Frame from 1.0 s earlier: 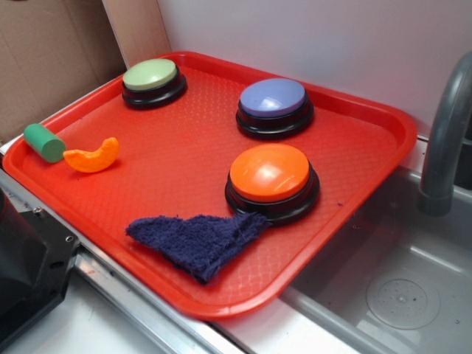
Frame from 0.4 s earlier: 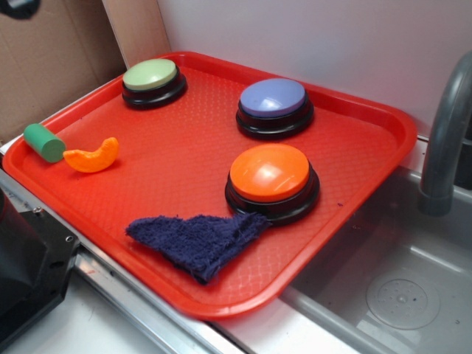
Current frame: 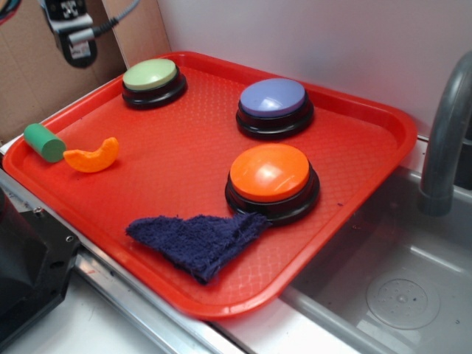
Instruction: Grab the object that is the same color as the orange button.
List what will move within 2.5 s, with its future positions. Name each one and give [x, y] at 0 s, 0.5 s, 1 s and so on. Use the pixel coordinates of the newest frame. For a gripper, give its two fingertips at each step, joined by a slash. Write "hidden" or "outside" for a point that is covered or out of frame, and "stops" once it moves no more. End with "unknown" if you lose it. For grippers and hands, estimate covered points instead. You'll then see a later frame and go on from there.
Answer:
orange toy fruit slice: [93, 158] [93, 158] [93, 158] [93, 159] [92, 162] [71, 87]
robot's right gripper: [64, 43]/[81, 64] [85, 107]/[89, 130] [97, 145]/[105, 171] [106, 157]/[112, 174] [105, 155]/[109, 167] [78, 69]/[85, 77]

